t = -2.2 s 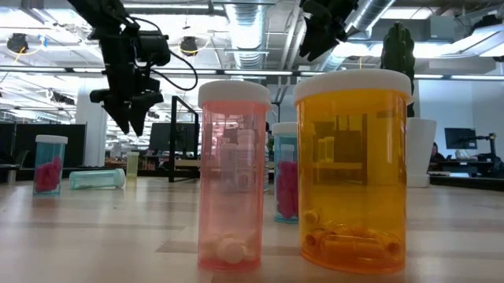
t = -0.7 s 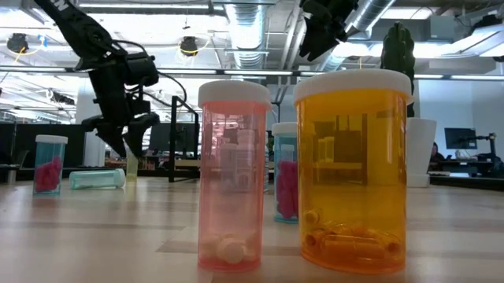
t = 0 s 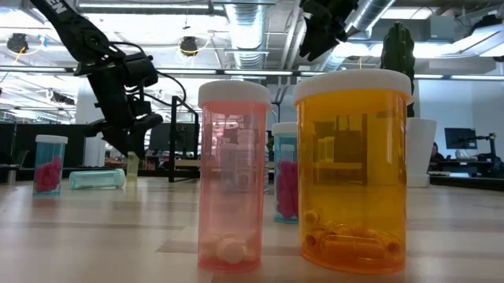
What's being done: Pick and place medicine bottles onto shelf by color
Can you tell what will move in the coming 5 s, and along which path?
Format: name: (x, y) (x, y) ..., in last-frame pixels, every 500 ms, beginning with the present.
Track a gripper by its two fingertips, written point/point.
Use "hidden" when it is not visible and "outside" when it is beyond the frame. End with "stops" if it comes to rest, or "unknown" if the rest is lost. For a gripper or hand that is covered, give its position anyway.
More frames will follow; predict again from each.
small pale yellow bottle: (132, 165) (143, 153) (171, 91) (192, 108) (213, 124) (223, 135) (226, 142) (229, 149) (230, 151) stops
robot's left gripper: (134, 159)/(142, 159) (145, 145)/(151, 144) (173, 84)/(179, 85) (206, 82)/(212, 81) (224, 119)/(230, 119) (229, 124)/(236, 124) (231, 129)/(236, 130) (231, 132)/(233, 133) (233, 139)/(235, 140) (229, 140)/(231, 140) (228, 141)/(230, 142)

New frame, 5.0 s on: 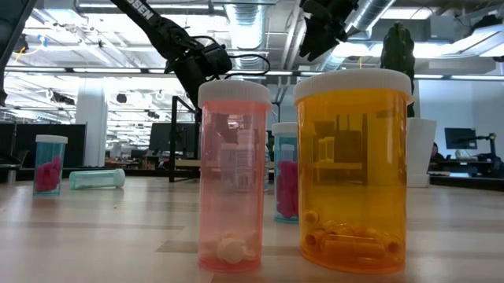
teal bottle with pink pills: (50, 165) (50, 165) (50, 165) (50, 165) (50, 165) (50, 165) (50, 165) (50, 165) (50, 165) (65, 156) (125, 128)
robot's left gripper: (228, 141)/(230, 142) (230, 139)/(233, 139) (236, 123)/(239, 124) (233, 94)/(235, 94) (190, 88)/(194, 89) (142, 88)/(148, 88) (72, 105)/(78, 103) (46, 142)/(51, 144) (58, 151)/(62, 153) (75, 144)/(78, 145) (134, 118)/(138, 117)

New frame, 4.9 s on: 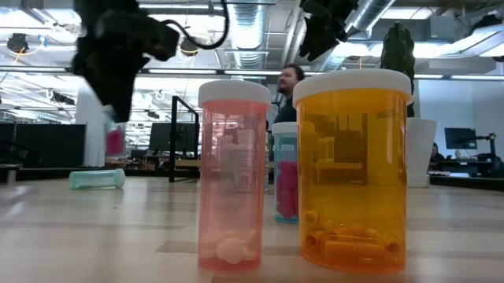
teal bottle with pink pills: (115, 130) (166, 118) (178, 127) (191, 130) (204, 133) (214, 136) (214, 136) (214, 136) (212, 139) (209, 143) (208, 145)
robot's left gripper: (122, 122)/(126, 121) (170, 110)/(174, 107) (182, 119)/(186, 116) (206, 118)/(206, 117) (214, 128)/(214, 128) (209, 131)/(209, 131) (213, 130)/(213, 130) (212, 131)/(211, 131) (210, 138)/(208, 139) stops

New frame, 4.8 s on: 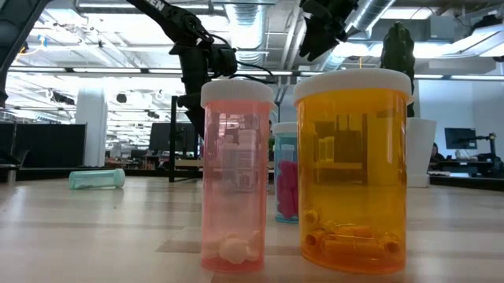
robot's left gripper: (208, 139)/(206, 140) (207, 139)/(205, 140) (207, 139)/(205, 140) (207, 139)/(204, 140) (207, 139)/(204, 140) (207, 139)/(204, 140) (207, 139)/(204, 140) (209, 139)/(205, 140) (210, 136)/(206, 138) (213, 105)/(210, 105) (215, 95)/(213, 89)

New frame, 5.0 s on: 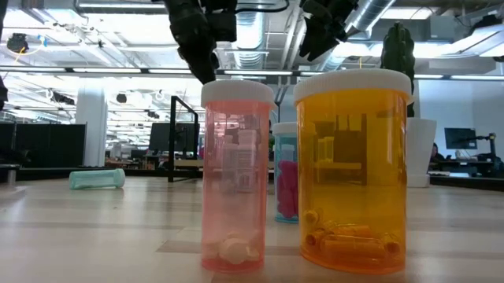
small white-capped bottle: (287, 166) (287, 166) (287, 166) (287, 166) (287, 166) (287, 166) (287, 166) (287, 166) (287, 166) (287, 164) (287, 154)
robot's left gripper: (215, 95)/(213, 89) (191, 102)/(192, 93) (181, 84)/(184, 71) (146, 75)/(145, 63) (126, 70)/(123, 58) (130, 66)/(129, 56) (128, 69)/(127, 61) (127, 75)/(126, 68) stops
robot's right gripper: (300, 56)/(308, 61) (292, 49)/(301, 54) (277, 29)/(286, 38) (288, 14)/(290, 35) (304, 85)/(308, 103) (293, 94)/(297, 114) (280, 114)/(283, 121) (279, 138)/(283, 142) (278, 151)/(283, 154) (277, 152)/(281, 154) (285, 137)/(286, 140)

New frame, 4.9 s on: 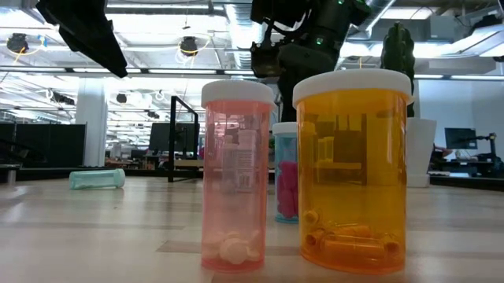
robot's left gripper: (125, 75)/(124, 68) (123, 77)/(122, 70) (128, 86)/(133, 83) (134, 92)/(139, 91) (133, 92)/(137, 91) (132, 91)/(137, 90) (135, 90)/(140, 88) stops
robot's right gripper: (281, 142)/(283, 144) (288, 129)/(290, 131) (293, 130)/(297, 130) (292, 131)/(297, 131) (291, 131)/(296, 131) (291, 139)/(296, 139) (298, 141)/(304, 141) (296, 141)/(303, 140) (296, 141)/(304, 140) (305, 146)/(305, 143) (302, 147)/(300, 143)

